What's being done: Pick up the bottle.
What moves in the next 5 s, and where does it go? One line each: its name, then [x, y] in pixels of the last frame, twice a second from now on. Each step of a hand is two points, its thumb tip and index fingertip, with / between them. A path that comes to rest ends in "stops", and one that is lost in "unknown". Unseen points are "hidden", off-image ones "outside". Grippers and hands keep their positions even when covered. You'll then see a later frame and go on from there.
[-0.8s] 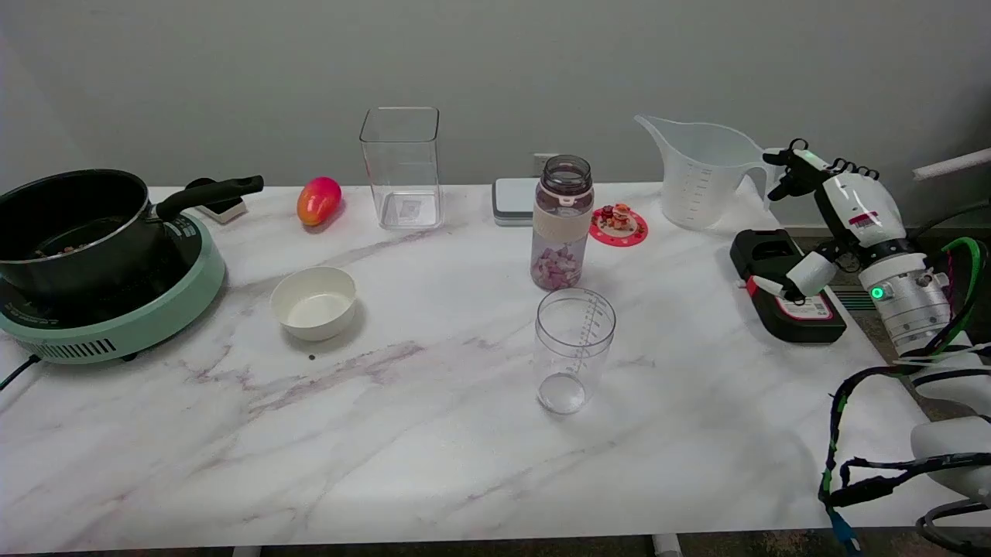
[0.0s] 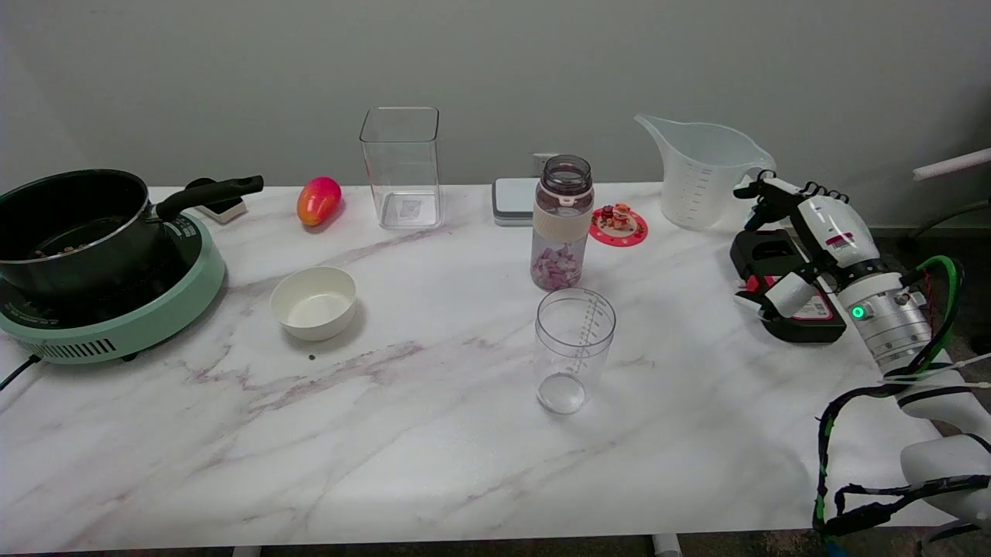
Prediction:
five-fingered robot hand: [737, 292]/[736, 193] [725, 292]/[729, 195] [714, 278]/[726, 188] [702, 252]/[722, 174] [691, 243]/[708, 166] [679, 229]/[692, 155] [657, 215]/[672, 143] [642, 221]/[646, 125] [640, 251]/[622, 124] [638, 261]/[621, 140] [624, 269]/[607, 157]

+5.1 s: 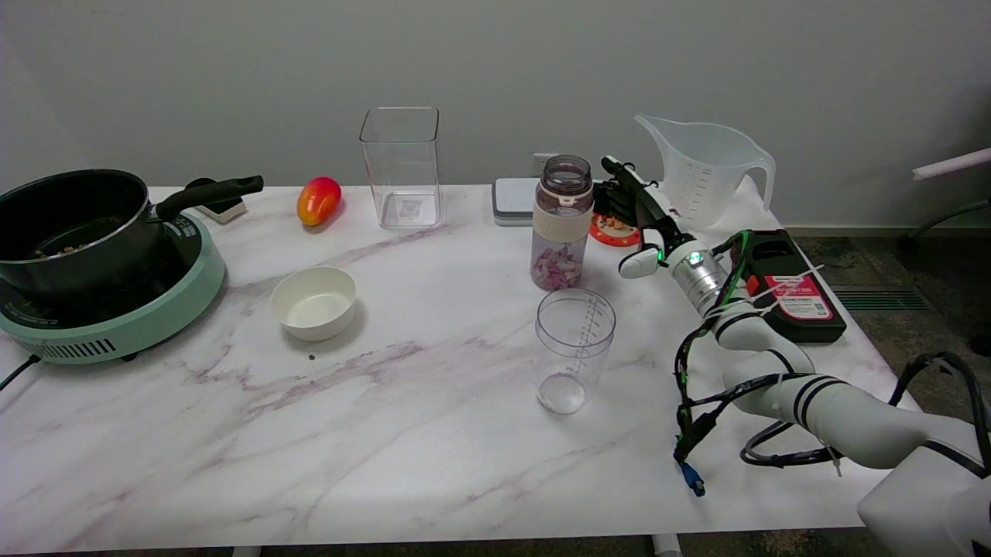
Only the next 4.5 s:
five-fingered robot hand: [621, 271]/[604, 161] [598, 271]/[591, 166] [584, 268]/[581, 171] [565, 269]/[570, 177] [538, 264]/[556, 185] [534, 259]/[554, 187] [535, 254]/[557, 187] [537, 249]/[559, 187] stops

